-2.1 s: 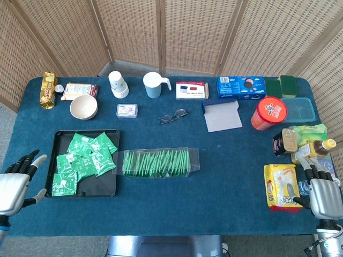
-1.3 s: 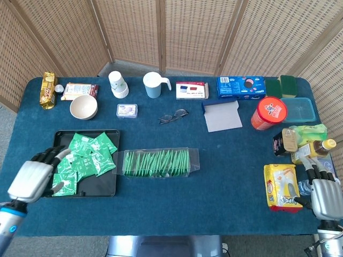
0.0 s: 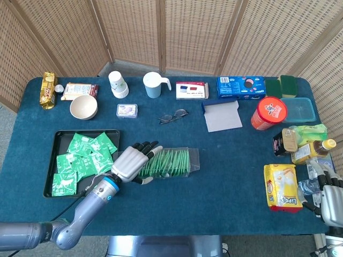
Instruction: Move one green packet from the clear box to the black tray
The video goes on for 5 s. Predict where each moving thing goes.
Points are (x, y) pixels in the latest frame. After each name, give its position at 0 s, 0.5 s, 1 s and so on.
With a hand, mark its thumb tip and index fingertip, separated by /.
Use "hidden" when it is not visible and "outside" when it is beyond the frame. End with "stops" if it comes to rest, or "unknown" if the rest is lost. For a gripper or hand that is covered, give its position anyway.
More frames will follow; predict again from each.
clear plastic box with hinged lid: (156, 163) (156, 162) (156, 163) (156, 159) (156, 155) (156, 154) (156, 149) stops
left robot hand: (152, 178)/(162, 147) (159, 171)/(167, 141) (162, 156)/(166, 129) (163, 142)/(159, 133) (166, 137)/(157, 137) (164, 132)/(159, 125) (160, 130)/(155, 117) (156, 134)/(154, 117) (149, 147)/(165, 126) (146, 163)/(163, 148) (150, 165)/(166, 151)
right robot hand: (299, 188)/(311, 161) (301, 191)/(316, 163) (301, 190)/(315, 163) (301, 190)/(314, 163) (302, 191)/(316, 164) (302, 192)/(317, 164) (302, 192)/(317, 164) (302, 191)/(317, 164) (301, 191)/(315, 164) (303, 192)/(318, 165) (305, 194)/(320, 166)

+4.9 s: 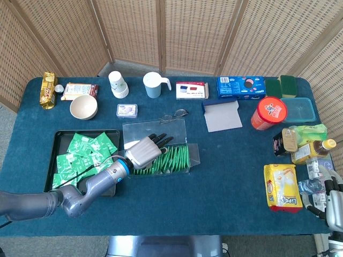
green packet: (159, 160) (159, 160) (160, 160) (160, 160) (161, 157) (164, 150) (151, 140) (92, 142) (67, 158) (70, 150) (70, 150)
green packet: (155, 161) (155, 160) (157, 161) (158, 160) (158, 158) (160, 152) (147, 144) (87, 147) (63, 163) (62, 185) (62, 185)
left robot hand: (150, 165)/(166, 151) (151, 164)/(165, 150) (154, 162)/(166, 152) (155, 161)/(165, 152) (154, 158)/(165, 149) (152, 151)/(163, 139) (135, 143)/(144, 128) (79, 147)/(83, 133) (56, 164)/(58, 150) (49, 170)/(50, 143) (25, 187)/(21, 159)
right robot hand: (304, 194)/(320, 166) (306, 194)/(322, 167) (308, 194)/(324, 167) (309, 194)/(325, 168) (310, 194)/(325, 168) (307, 192)/(323, 166) (303, 190)/(317, 163) (290, 184)/(303, 157) (288, 182)/(299, 155) (285, 180)/(294, 153) (270, 179)/(274, 149)

